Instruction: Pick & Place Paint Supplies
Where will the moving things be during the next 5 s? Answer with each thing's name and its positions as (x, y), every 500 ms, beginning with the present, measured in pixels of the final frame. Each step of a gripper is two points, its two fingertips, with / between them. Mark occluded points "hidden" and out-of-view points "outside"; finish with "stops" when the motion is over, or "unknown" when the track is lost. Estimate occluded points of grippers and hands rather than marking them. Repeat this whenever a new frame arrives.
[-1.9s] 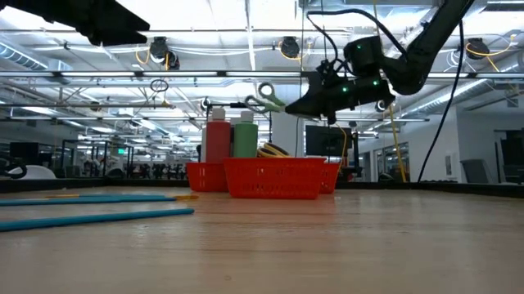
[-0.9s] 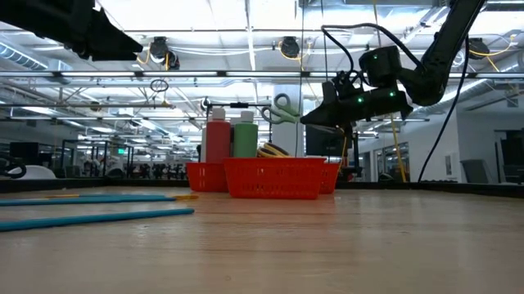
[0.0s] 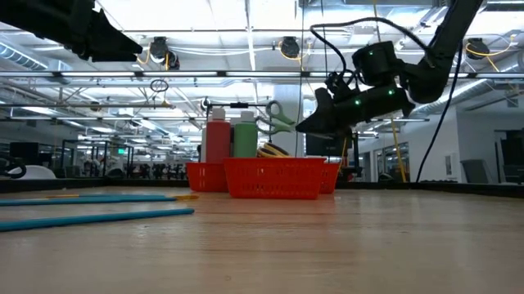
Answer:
green-handled scissors: (283, 123) (292, 131) (283, 141) (284, 147) (283, 153) stops
robot's left gripper: (138, 58)/(144, 51) (138, 59)/(144, 52) (138, 59)/(144, 52) (138, 60)/(144, 53) (138, 61)/(144, 53) (138, 61)/(144, 53) (143, 82)/(145, 64) (90, 154)/(83, 153) (68, 197)/(48, 210) (62, 206)/(54, 210) (65, 208)/(65, 208)
robot's right gripper: (299, 129)/(300, 129) (309, 138)/(309, 138) (295, 149)/(296, 150) (295, 157)/(298, 158) (298, 142)/(304, 143) (302, 113)/(308, 116) (310, 86)/(314, 90) (311, 89)/(315, 92) (312, 90)/(315, 93) stops

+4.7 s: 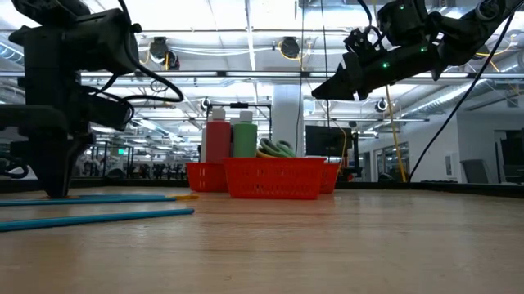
blue paintbrush: (106, 196) (118, 194) (144, 163) (190, 113) (230, 97) (265, 118) (285, 138) (281, 152) (277, 180) stops
robot's left gripper: (65, 207)/(62, 209) (66, 207)/(65, 207) (91, 178)/(91, 178) (163, 130)/(163, 130) (202, 102)/(202, 102) (245, 126)/(245, 126) (247, 161)/(247, 161) (247, 161)/(247, 160) (245, 161)/(247, 160) (231, 135)/(235, 134) (158, 149)/(156, 145)

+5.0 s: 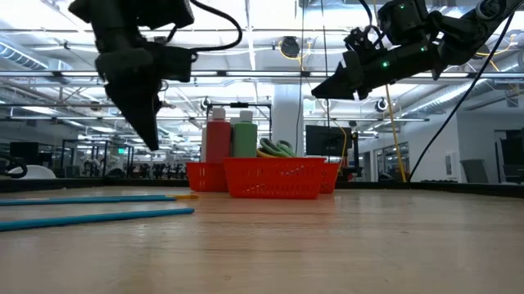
blue paintbrush: (124, 198) (124, 198) (132, 190) (144, 176) (156, 162) (191, 105) (252, 92) (275, 124) (280, 136) (281, 154) (277, 181)
robot's left gripper: (158, 149)/(156, 145) (200, 173)/(204, 173) (192, 200)/(195, 205) (196, 202)/(196, 202) (223, 161)/(223, 161) (252, 73)/(252, 72) (296, 45)/(296, 45) (309, 93)/(309, 93) (312, 106)/(312, 106) (302, 117)/(306, 115) (275, 109)/(281, 104)

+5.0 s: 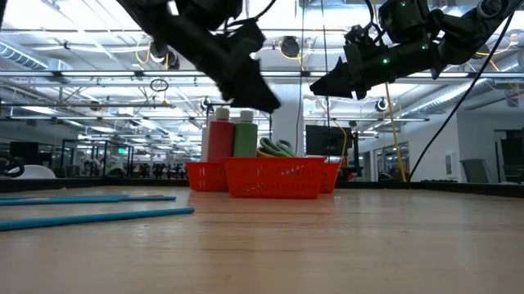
robot's left gripper: (275, 109)/(281, 104) (207, 169)/(212, 166) (190, 179)/(193, 180) (190, 179)/(193, 180) (191, 179)/(194, 180) (195, 177)/(199, 177) (195, 177)/(199, 178) (184, 151)/(185, 149) (169, 172)/(168, 167) (163, 185)/(162, 182) (161, 193)/(161, 197)
robot's right gripper: (311, 88)/(314, 92) (311, 88)/(314, 92) (311, 87)/(314, 91) (327, 96)/(321, 105) (316, 152)/(315, 152) (318, 165)/(318, 165) (317, 160)/(317, 160) (329, 114)/(329, 114) (324, 39)/(325, 45) stops

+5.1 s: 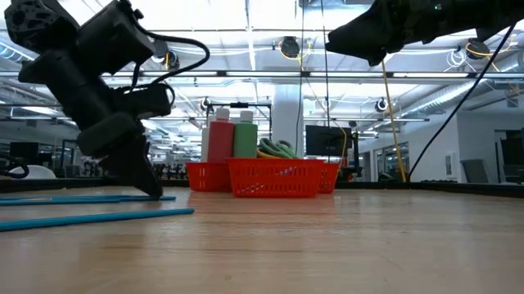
blue paintbrush: (80, 198) (79, 198) (78, 198) (78, 197) (78, 197) (78, 196) (77, 195) (165, 124) (212, 117) (242, 130) (273, 144)
robot's left gripper: (164, 191)/(164, 194) (163, 186)/(163, 192) (155, 188)/(156, 196) (158, 186)/(163, 192) (147, 195)/(154, 199) (148, 199)/(149, 199) (154, 196)/(154, 196) (230, 117)/(230, 117) (295, 11)/(295, 11) (305, 83)/(305, 83) (305, 107)/(305, 107)

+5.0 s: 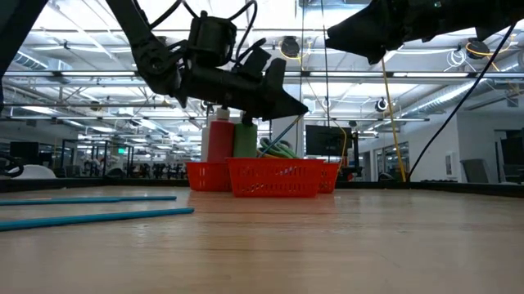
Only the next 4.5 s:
blue paintbrush: (273, 144) (274, 151) (278, 167) (275, 184) stops
blue paintbrush: (54, 202) (54, 202) (54, 202) (54, 202) (54, 202) (54, 202) (51, 202) (39, 205) hidden hidden
robot's left gripper: (305, 107)/(305, 107) (303, 117)/(303, 116) (300, 122)/(304, 119) (282, 92)/(291, 86) (200, 99)/(202, 84) (110, 123)/(89, 106) outside outside outside (14, 201)/outside

